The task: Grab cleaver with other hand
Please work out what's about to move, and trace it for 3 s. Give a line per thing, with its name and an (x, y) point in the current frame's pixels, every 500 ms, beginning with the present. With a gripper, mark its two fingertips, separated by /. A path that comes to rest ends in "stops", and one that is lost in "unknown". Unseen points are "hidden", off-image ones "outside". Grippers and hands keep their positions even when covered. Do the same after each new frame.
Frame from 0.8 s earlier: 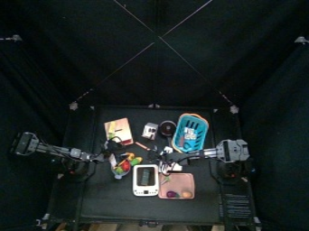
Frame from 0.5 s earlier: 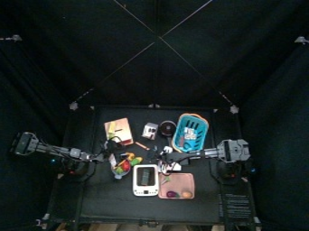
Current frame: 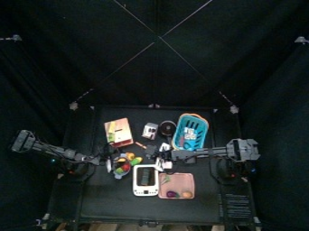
toy cleaver with dark handle: (158, 161) (148, 153) (140, 145) (137, 137) (133, 135) stops
robot's left gripper: (126, 154)/(127, 164) (128, 159)/(127, 171) (129, 153)/(130, 165) (130, 147)/(134, 157) (126, 141)/(133, 149) (128, 140)/(135, 148) (128, 140)/(134, 146)
robot's right gripper: (154, 161)/(155, 156) (143, 151)/(145, 147) (143, 138)/(145, 135) (138, 130)/(140, 127) (135, 128)/(137, 126) stops

